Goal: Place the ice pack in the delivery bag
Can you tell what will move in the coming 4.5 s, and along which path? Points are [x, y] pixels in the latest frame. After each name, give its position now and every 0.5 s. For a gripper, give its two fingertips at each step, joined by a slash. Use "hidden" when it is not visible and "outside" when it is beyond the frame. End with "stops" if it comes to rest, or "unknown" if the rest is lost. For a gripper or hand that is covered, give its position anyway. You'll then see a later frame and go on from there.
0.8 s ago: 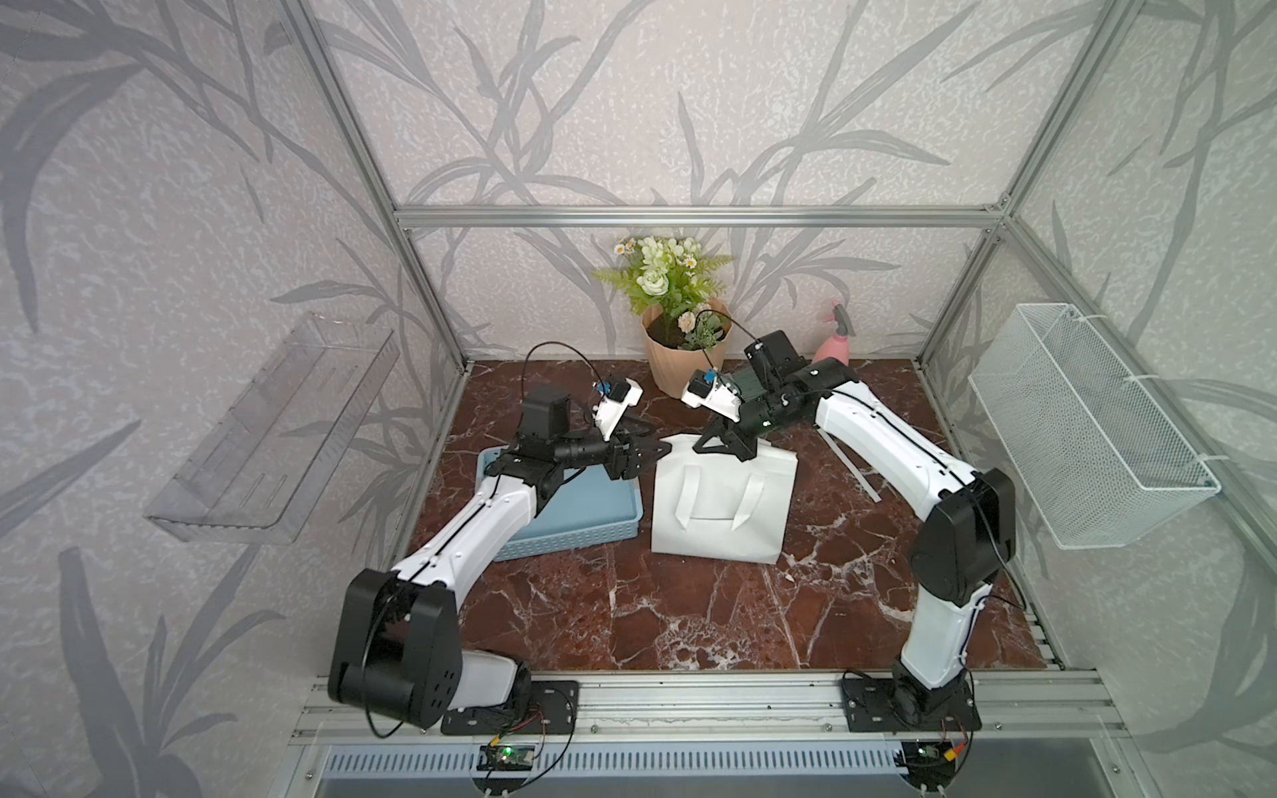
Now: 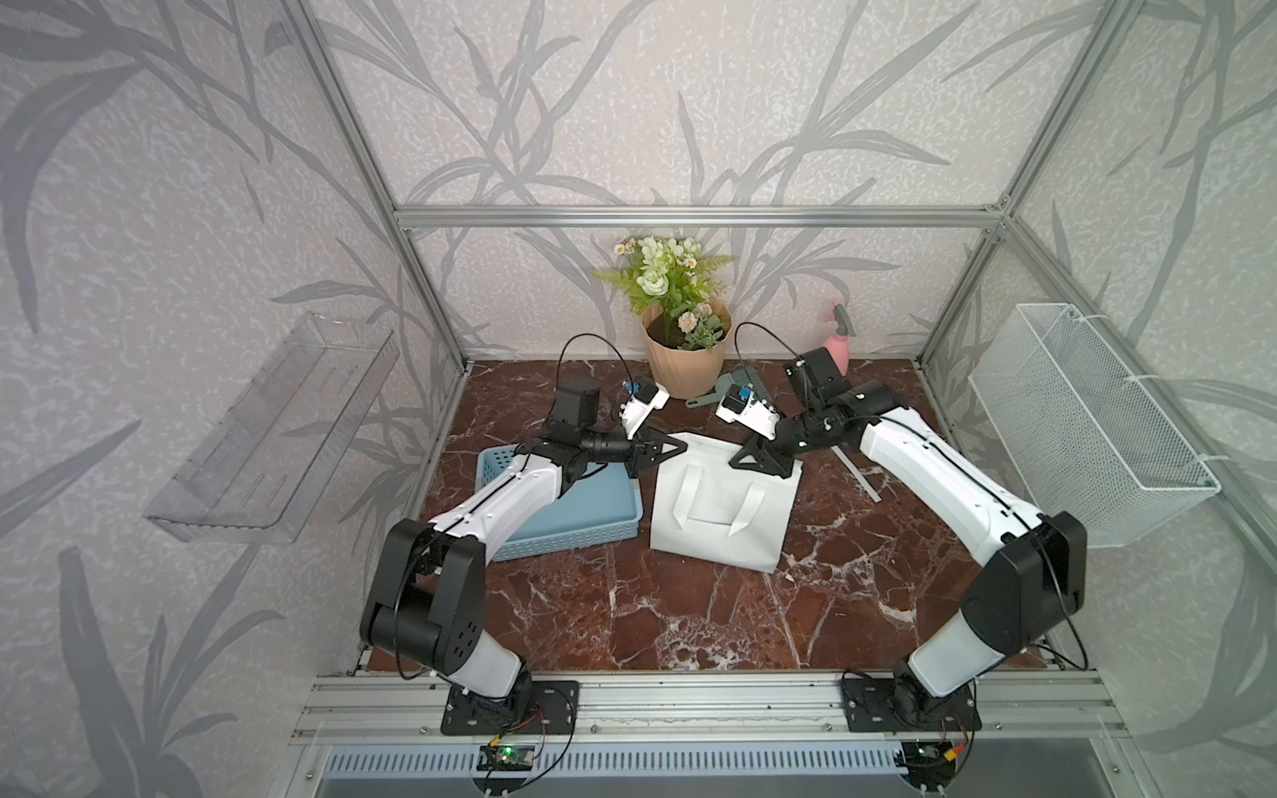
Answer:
white delivery bag: [724, 501] [724, 501] [718, 499] [756, 439] [802, 405] stops
robot's left gripper: [683, 444]/[684, 446] [680, 439]/[685, 448] [671, 427]/[687, 448] [643, 386]/[677, 414] [634, 384]/[671, 410] [615, 385]/[658, 405] [499, 434]/[554, 423] [481, 473]/[531, 458] [499, 468]/[550, 461] unknown
robot's right gripper: [731, 466]/[734, 457] [731, 466]/[736, 453] [721, 452]/[722, 451] [776, 391]/[777, 390] [833, 363]/[834, 363] [816, 366]/[868, 365] [862, 443]/[920, 447] [847, 481]/[899, 485] [843, 459]/[892, 464] unknown

